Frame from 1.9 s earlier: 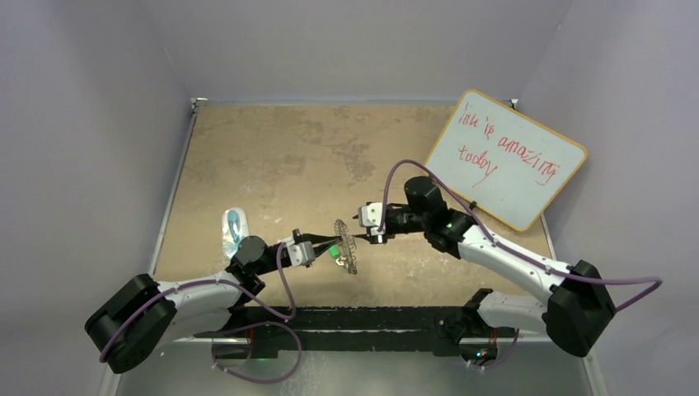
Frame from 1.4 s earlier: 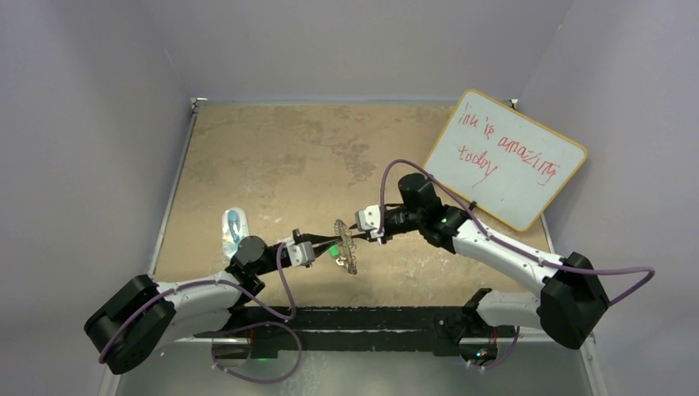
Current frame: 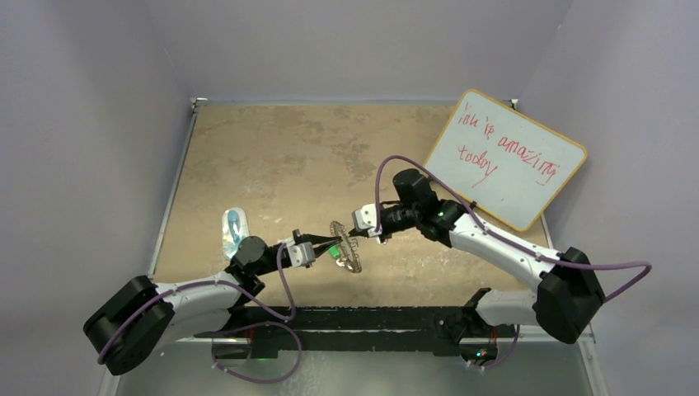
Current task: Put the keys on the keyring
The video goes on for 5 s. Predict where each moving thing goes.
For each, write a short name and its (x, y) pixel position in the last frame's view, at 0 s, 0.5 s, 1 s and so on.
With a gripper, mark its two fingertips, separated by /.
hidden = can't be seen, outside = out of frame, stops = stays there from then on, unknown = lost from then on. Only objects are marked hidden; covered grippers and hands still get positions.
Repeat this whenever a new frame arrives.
robot's left gripper: (342, 237)/(343, 239) (333, 223)/(340, 240) (337, 232)/(340, 239) (341, 233)/(344, 242) (343, 239)/(345, 244) stops
robot's right gripper: (349, 234)/(349, 234) (345, 231)/(345, 231) (344, 240)/(344, 240) (344, 242)/(344, 242) (344, 243)/(344, 243) (345, 242)/(345, 242) (346, 241)/(346, 241) (351, 239)/(358, 207) (357, 225)/(372, 202) (357, 234)/(363, 210) (350, 224)/(355, 206)

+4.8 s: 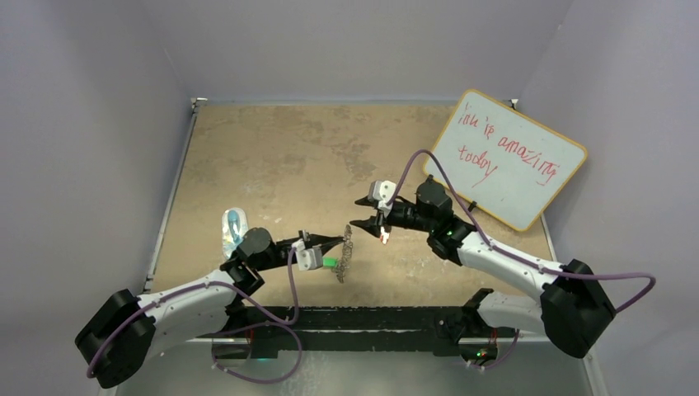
robot's left gripper: (344, 238)/(344, 239) (344, 238)/(344, 239) (344, 238)/(345, 239) (345, 236)/(345, 238) (331, 227)/(337, 240) (339, 239)/(340, 244) (339, 234)/(340, 241) (340, 232)/(341, 237) (340, 239)/(340, 245) (348, 239)/(348, 245) (340, 233)/(342, 241)
robot's right gripper: (350, 220)/(354, 202) (350, 236)/(352, 217) (346, 238)/(347, 229) (344, 239)/(344, 239) stops

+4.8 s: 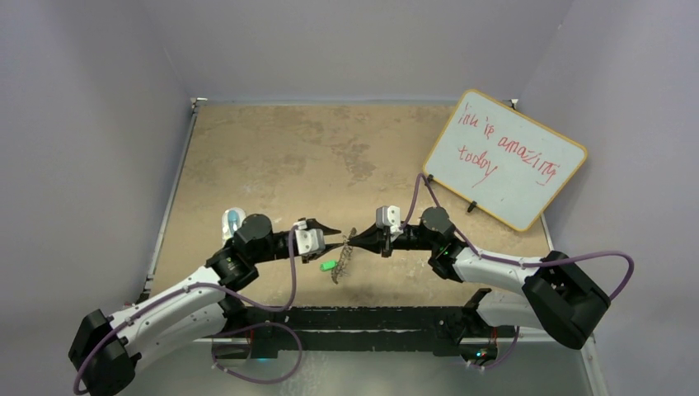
robot's right gripper: (347, 241)/(347, 241) (347, 242)/(347, 242) (347, 241)/(347, 241) (347, 241)/(347, 241) (346, 242)/(346, 242) (348, 243)/(353, 217) (357, 229)/(372, 204) (385, 211)/(406, 212) (382, 220)/(392, 224) (386, 224)/(394, 227) (391, 228)/(391, 228)

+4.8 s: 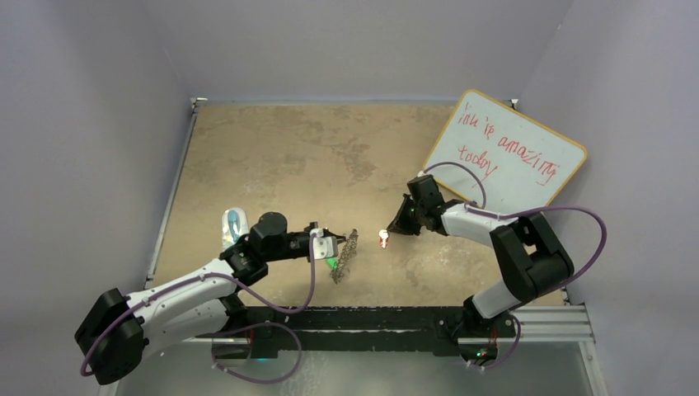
key with red tag: (383, 237) (379, 219) (371, 210) (357, 226) (354, 232) stops
robot's right gripper: (389, 228)/(389, 228) (391, 209)/(391, 209) (374, 201)/(374, 201) (357, 224)/(357, 224) (359, 229)/(359, 229) (354, 238)/(354, 238) (352, 236)/(352, 236) (353, 232)/(353, 232) stops

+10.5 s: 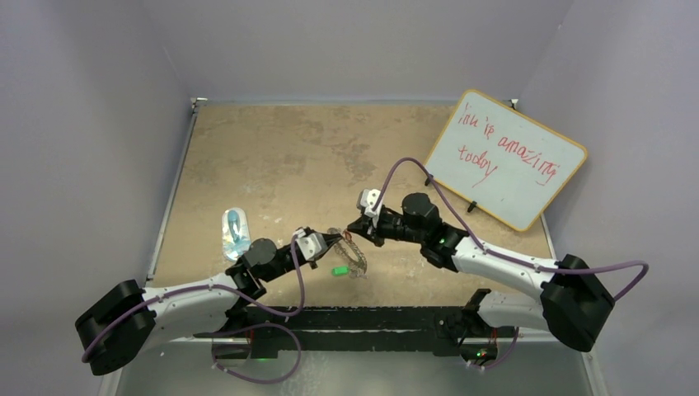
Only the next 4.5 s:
large metal keyring disc: (348, 251) (348, 251) (348, 251) (348, 251) (346, 252) (345, 252) (346, 252) (346, 253) (348, 251) (358, 238)
key with green tag: (345, 271) (345, 271) (345, 272) (345, 272) (343, 272) (341, 271) (341, 270) (341, 271) (341, 271) (346, 255)
key with red tag: (348, 236) (348, 236) (348, 237) (348, 239) (349, 240) (350, 244) (352, 254) (351, 255) (352, 253) (358, 241)
robot's right gripper: (347, 227)/(347, 227) (347, 228)/(347, 228) (348, 229)/(348, 229) (349, 232)/(349, 232) (349, 232)/(349, 232) (349, 238)/(351, 230) (348, 244)/(351, 228) (346, 243)/(346, 240) (348, 237)/(348, 237) (359, 219)/(359, 219)

